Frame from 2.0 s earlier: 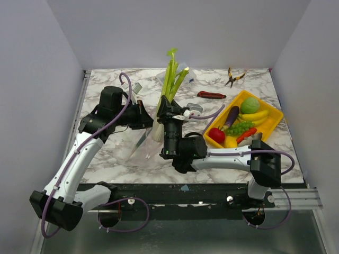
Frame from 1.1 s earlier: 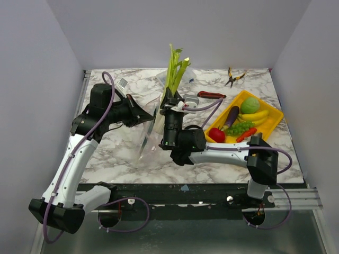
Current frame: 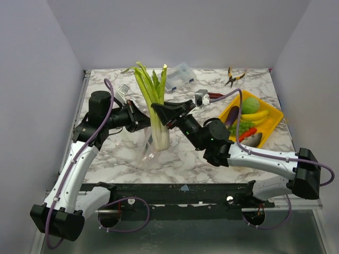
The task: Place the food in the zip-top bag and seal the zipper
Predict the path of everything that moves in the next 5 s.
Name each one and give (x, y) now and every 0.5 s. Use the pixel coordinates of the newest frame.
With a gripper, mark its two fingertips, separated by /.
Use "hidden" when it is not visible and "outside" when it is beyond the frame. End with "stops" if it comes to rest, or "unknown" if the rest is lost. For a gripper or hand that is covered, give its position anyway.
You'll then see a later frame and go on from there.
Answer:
green celery bunch: (155, 107) (150, 100) (143, 101) (125, 114) (158, 120) (167, 113) (175, 106) (186, 105) (178, 98) (226, 98) (241, 127)
clear zip-top bag: (151, 143) (157, 146) (159, 148) (158, 146) (156, 146) (141, 138) (124, 131) (130, 139) (138, 138) stops
dark green cucumber: (148, 142) (160, 143) (165, 145) (164, 145) (161, 145) (139, 135) (122, 126) (129, 138) (136, 133) (137, 132) (139, 132)
robot's left gripper: (156, 122)/(156, 122) (159, 126)/(159, 126) (160, 127)/(160, 127) (160, 127)/(160, 126) (160, 128)/(160, 128) (146, 120)/(146, 120) (106, 105)/(106, 105) (151, 132)/(151, 132) (158, 126)/(159, 126) stops
robot's right gripper: (154, 102)/(156, 101) (150, 96)/(152, 93) (143, 101)/(144, 97) (134, 119)/(134, 114) (153, 125)/(153, 120) (162, 106)/(164, 104) (172, 101)/(174, 101) (188, 104)/(189, 104) (174, 99)/(175, 98) (227, 93)/(229, 95) (246, 118)/(250, 120)

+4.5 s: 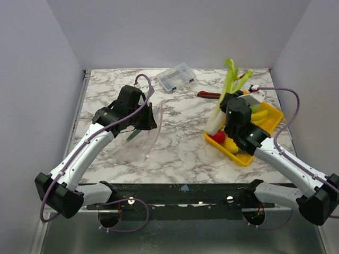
green celery bunch: (226, 98) (241, 127) (249, 131) stops
robot's left gripper: (156, 126)/(157, 126) (158, 126)/(158, 126) (158, 126)/(158, 126) (158, 126)/(159, 126) (156, 126)/(156, 126) (149, 127)/(150, 127) (137, 119)/(137, 119) (147, 122)/(147, 122) (149, 122)/(149, 122) (150, 125)/(150, 125) (151, 125)/(151, 125)
robot's right gripper: (228, 94)/(231, 96) (246, 118)/(250, 120) (234, 107)/(250, 113) (165, 114)/(176, 118) (161, 125)/(161, 125) (163, 126)/(163, 126) (170, 128)/(170, 128) (165, 124)/(182, 124) (241, 112)/(258, 123) (241, 122)/(255, 132) (245, 128)/(247, 130)

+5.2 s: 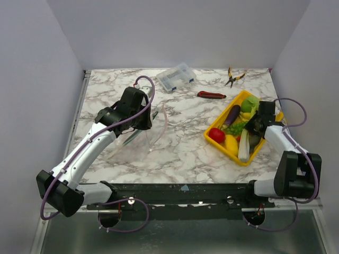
green celery bunch: (248, 130) (220, 106) (174, 96) (175, 88) (169, 103) (158, 121) (150, 134) (153, 135) (151, 135) (151, 134) (149, 131)
dark green cucumber: (138, 131) (138, 130) (138, 130) (139, 129) (141, 129) (138, 144) (141, 133) (146, 125) (146, 125) (145, 123) (141, 123)
robot's left gripper: (151, 125)/(151, 125) (151, 124)/(151, 124) (151, 124)/(152, 124) (151, 122)/(151, 122) (150, 117)/(150, 117) (151, 116)/(151, 116) (150, 115)/(150, 115) (148, 114)/(149, 114) (149, 115)/(149, 115) (148, 116)/(149, 116) (150, 111)/(150, 111)
robot's right gripper: (247, 128)/(248, 128) (238, 95)/(238, 95) (160, 93)/(160, 92) (171, 77)/(172, 77) (166, 91)/(166, 91) (151, 111)/(153, 111) (147, 116)/(159, 116) (162, 113)/(176, 113) (170, 113)/(181, 112) (167, 116)/(167, 116) (165, 102)/(165, 102)

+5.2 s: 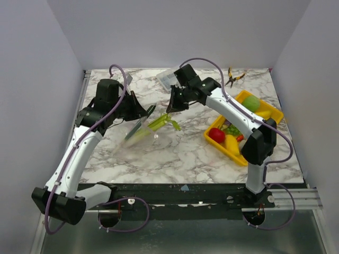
green celery bunch: (149, 130) (151, 135) (151, 137) (152, 136) (152, 136) (151, 137) (151, 138) (151, 138) (150, 138) (147, 137) (145, 136)
dark green cucumber: (140, 123) (144, 127) (144, 129) (146, 128) (148, 128) (147, 129) (148, 129) (148, 129) (146, 132) (141, 138) (142, 134)
robot's left gripper: (147, 113)/(147, 113) (151, 118)/(151, 118) (151, 119)/(151, 119) (151, 120)/(151, 120) (151, 120)/(151, 120) (150, 120)/(150, 120) (150, 120)/(150, 120) (150, 120)/(150, 120) (150, 121)/(150, 121) (145, 120)/(145, 120) (141, 118)/(142, 118)
robot's right gripper: (168, 112)/(168, 112) (164, 125)/(175, 121) (174, 137)/(184, 130) (176, 136)/(177, 135) (172, 130)/(173, 129) (173, 140)/(178, 137) (174, 143)/(181, 138) (180, 144)/(180, 143) (168, 130)/(168, 130) (136, 125)/(136, 125) (132, 128)/(132, 128)

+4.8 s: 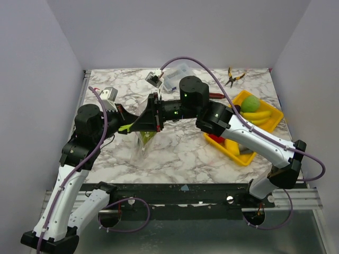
green celery bunch: (144, 137) (148, 134) (149, 133) (150, 131) (149, 131) (146, 130) (145, 126) (132, 124) (140, 126) (143, 126) (145, 128)
clear zip-top bag: (143, 133) (146, 133) (147, 134) (146, 135) (146, 132) (145, 129) (145, 128) (132, 124) (138, 127) (142, 126) (145, 128)
dark green cucumber: (141, 136) (144, 130) (142, 128) (141, 127) (141, 124) (138, 124) (141, 131) (128, 128) (135, 126) (138, 125) (141, 126)
robot's left gripper: (141, 117)/(142, 117) (141, 120)/(141, 120) (143, 119)/(143, 119) (143, 118)/(144, 118) (144, 116)/(144, 116) (143, 116)/(143, 116) (136, 116)/(137, 116) (124, 108)/(124, 108) (137, 115)/(137, 115) (145, 110)/(145, 110) (151, 112)/(151, 112)
robot's right gripper: (130, 129)/(130, 129) (145, 118)/(145, 118) (148, 109)/(149, 109) (148, 110)/(158, 107) (159, 119)/(171, 119) (155, 123)/(155, 123) (149, 119)/(149, 119) (133, 120)/(133, 120) (150, 125)/(154, 125) (207, 101)/(218, 103) (230, 130)/(241, 135)

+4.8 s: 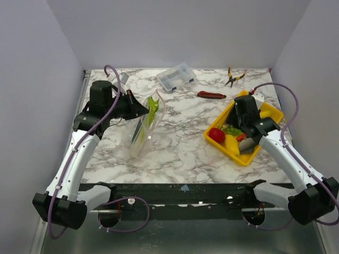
green celery bunch: (144, 126) (147, 131) (147, 133) (147, 133) (147, 133) (147, 133) (147, 133) (145, 132) stops
clear zip-top bag: (144, 126) (147, 130) (147, 132) (146, 132) (146, 132) (146, 132) (146, 132) (143, 133) (141, 133) stops
dark green cucumber: (139, 125) (143, 128) (143, 129) (142, 130) (142, 130) (142, 130) (142, 130) (140, 130) (138, 132) stops
grey toy fish: (249, 142) (249, 142) (249, 143) (248, 141) (251, 127) (226, 102) (179, 88) (163, 101) (157, 114) (151, 125) (149, 127)
orange-red carrot: (247, 134) (247, 134) (247, 134) (248, 134) (252, 135) (254, 136) stops
robot's left gripper: (148, 110)/(149, 110) (153, 116)/(153, 116) (153, 117)/(153, 117) (153, 118)/(153, 118) (154, 118)/(154, 118) (154, 118)/(154, 118) (154, 118)/(154, 118) (152, 116)/(152, 116) (150, 114)/(150, 114) stops
robot's right gripper: (230, 119)/(242, 123) (242, 133)/(253, 141) (247, 134)/(257, 144) (251, 135)/(257, 142) (263, 121)/(264, 122) (230, 92)/(232, 93) (174, 81)/(177, 81) (161, 97)/(164, 96) (156, 111)/(158, 112) (148, 120)/(156, 122) (150, 121)/(162, 123)

